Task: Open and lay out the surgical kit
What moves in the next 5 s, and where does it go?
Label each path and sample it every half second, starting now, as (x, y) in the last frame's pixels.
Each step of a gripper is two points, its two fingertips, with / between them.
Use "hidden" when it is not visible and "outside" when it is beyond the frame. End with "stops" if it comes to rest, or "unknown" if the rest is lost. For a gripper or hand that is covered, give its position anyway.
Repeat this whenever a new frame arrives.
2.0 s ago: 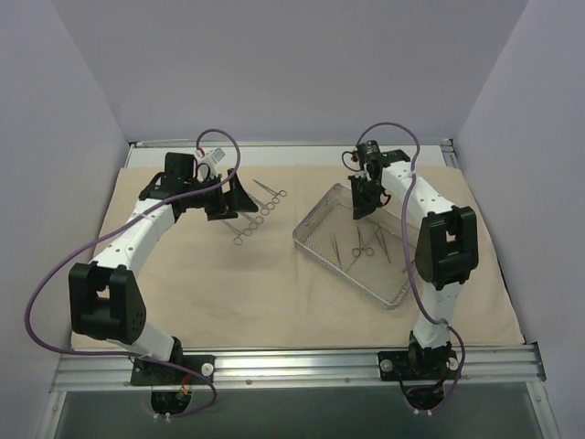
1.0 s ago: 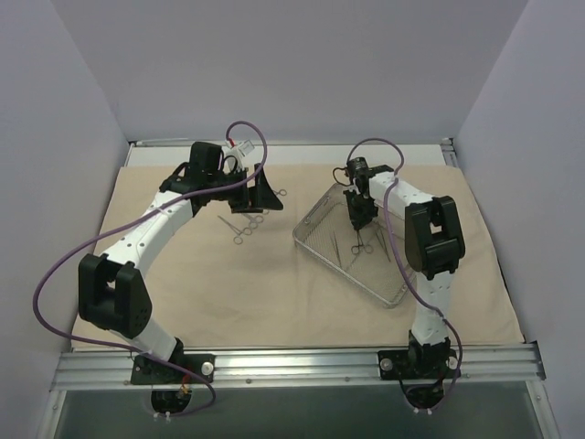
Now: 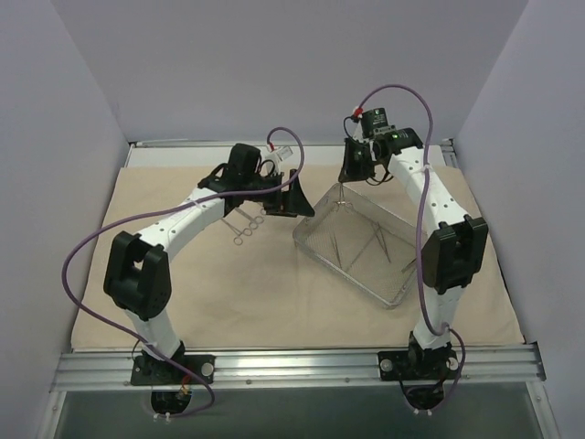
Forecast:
ring-handled steel forceps: (341, 195) (326, 200) (315, 228) (310, 228) (307, 228) (308, 222) (303, 207) (298, 202) (260, 203) (226, 214) (218, 228)
robot's left gripper: (297, 214)/(314, 212) (309, 210)/(322, 207) (315, 211)/(321, 209) (276, 201)/(287, 198) (266, 206)/(278, 202) (263, 210)/(275, 205) (286, 204)/(302, 204) (280, 206)/(296, 209) (287, 217)/(287, 217) (233, 235)/(233, 235) (226, 241)/(226, 241)
robot's right gripper: (340, 180)/(343, 180) (324, 181)/(327, 182) (320, 177)/(322, 178) (317, 207)/(329, 208) (294, 212)/(307, 209) (300, 213)/(303, 212) (300, 180)/(304, 180) (294, 185)/(297, 184) (293, 177)/(309, 177) (332, 185)/(351, 188) (331, 191)/(350, 194)

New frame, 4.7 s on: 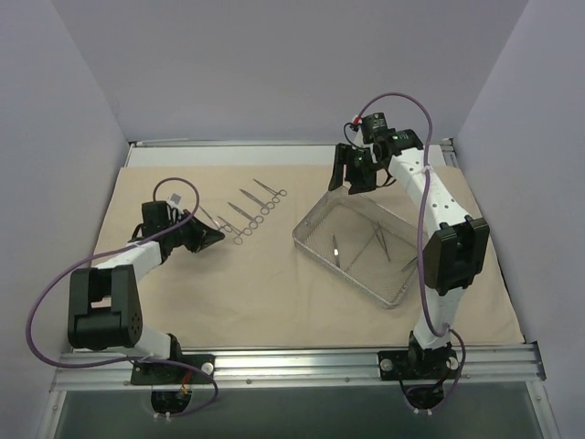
ring-handled steel forceps: (216, 222) (220, 232) (224, 241) stops
robot's left gripper: (224, 235)/(224, 235) (227, 245)/(227, 245) (228, 253)/(230, 250) (223, 262)/(225, 259) (222, 246)/(222, 246) (224, 250)/(224, 250) (224, 252)/(224, 252) (222, 254)/(222, 254) (225, 228)/(225, 228) (229, 233)/(229, 233) (227, 240)/(227, 240)

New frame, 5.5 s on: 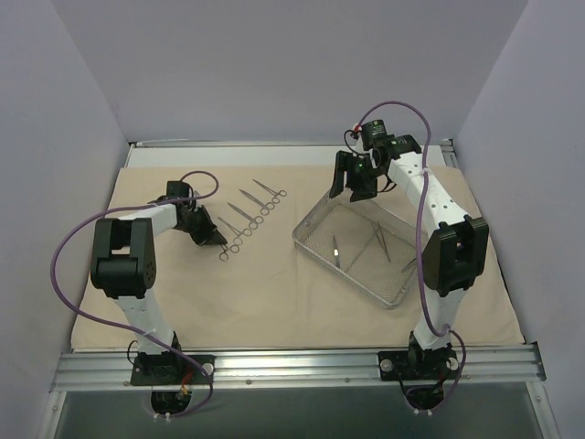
broad steel tweezers: (336, 251) (336, 251) (336, 251) (333, 225) (329, 200) (313, 195) (308, 200) (251, 222) (210, 247) stops
robot's left gripper: (226, 241)/(226, 241) (221, 238)/(226, 234) (226, 210)/(232, 206) (233, 214)/(240, 211) (275, 200)/(283, 198) (298, 198)/(308, 197) (308, 202)/(316, 201) (264, 214)/(264, 214) (209, 255)/(209, 255) (210, 266)/(210, 266) (212, 257)/(212, 257)
robot's right gripper: (332, 196)/(351, 199) (331, 214)/(362, 217) (324, 239)/(342, 237) (336, 244)/(339, 243) (329, 189)/(333, 190) (312, 179)/(315, 180) (306, 184)/(309, 185) (314, 183)/(345, 188) (350, 204)/(377, 212) stops

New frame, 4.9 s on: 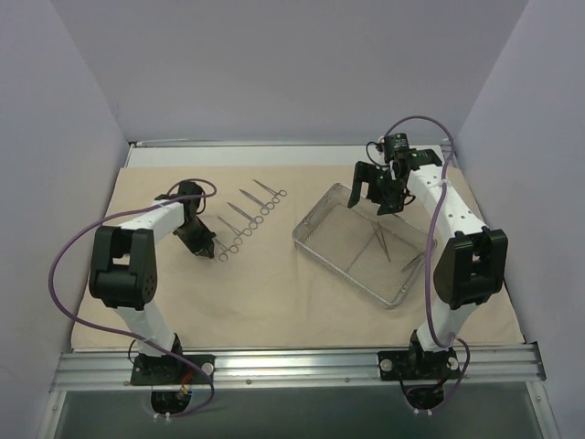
long steel tweezers: (382, 241) (382, 241) (382, 241) (382, 241) (382, 241) (382, 241) (384, 240) (381, 237) (337, 203) (304, 182) (286, 174)
robot's left gripper: (211, 256)/(211, 256) (209, 259)/(218, 252) (202, 265)/(211, 256) (201, 255)/(211, 246) (203, 251)/(210, 244) (204, 250)/(206, 248) (198, 257)/(211, 245) (197, 241)/(210, 230) (252, 202)/(263, 194) (286, 191)/(292, 186) (298, 195)/(301, 192)
robot's right gripper: (350, 205)/(379, 213) (356, 211)/(386, 218) (361, 217)/(391, 222) (365, 216)/(394, 222) (366, 217)/(395, 222) (367, 220)/(394, 226) (371, 226)/(392, 229) (376, 235)/(384, 236) (341, 195)/(343, 195) (287, 187)/(288, 188) (284, 173)/(286, 174)

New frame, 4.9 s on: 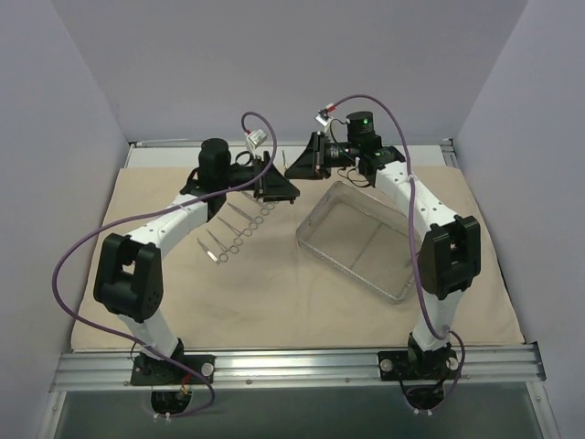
long steel tweezers: (287, 175) (257, 194) (201, 243) (193, 260) stops
robot's left gripper: (296, 196)/(300, 191) (272, 195)/(272, 195) (208, 258)/(208, 258) (205, 277)/(205, 277) (205, 272)/(206, 272) (206, 265)/(206, 265) (204, 273)/(209, 269) (200, 276)/(210, 266) (190, 259)/(205, 247) (204, 233)/(217, 223) (207, 228)/(220, 218)
robot's right gripper: (285, 175)/(286, 176) (298, 166)/(318, 177) (342, 195)/(374, 202) (349, 204)/(382, 211) (349, 204)/(382, 211) (348, 203)/(381, 210) (349, 203)/(381, 210) (348, 202)/(380, 209) (373, 216)/(403, 226) (401, 247)/(422, 259) (400, 251)/(417, 262)

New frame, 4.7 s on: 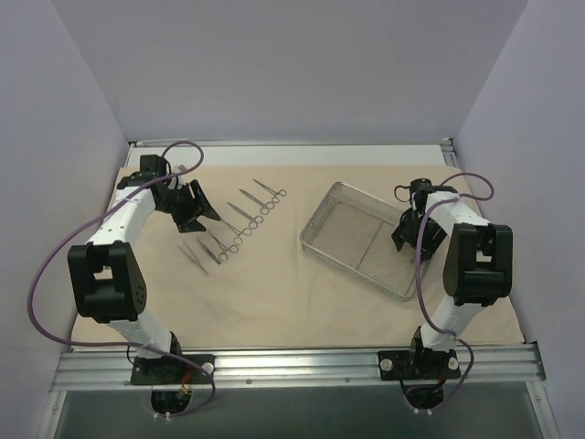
short steel tweezers: (419, 254) (415, 251) (398, 243) (376, 237) (357, 241) (344, 242) (343, 241) (343, 235) (321, 194) (309, 193) (299, 193)
robot's left gripper: (206, 229)/(220, 219) (208, 228)/(221, 218) (208, 228)/(221, 218) (208, 228)/(221, 218) (230, 216)/(239, 206) (259, 211)/(267, 200) (254, 213)/(264, 203) (252, 218)/(263, 207) (271, 196)/(281, 191) (283, 206)/(293, 205) (287, 198)/(300, 197)
robot's right gripper: (401, 250)/(420, 262) (404, 253)/(412, 258) (389, 243)/(391, 244) (377, 237)/(380, 238) (359, 224)/(361, 225) (352, 211)/(361, 215) (339, 232)/(354, 235) (344, 229)/(347, 229) (312, 176)/(313, 176) (294, 180)/(295, 180) (297, 173)/(298, 174)

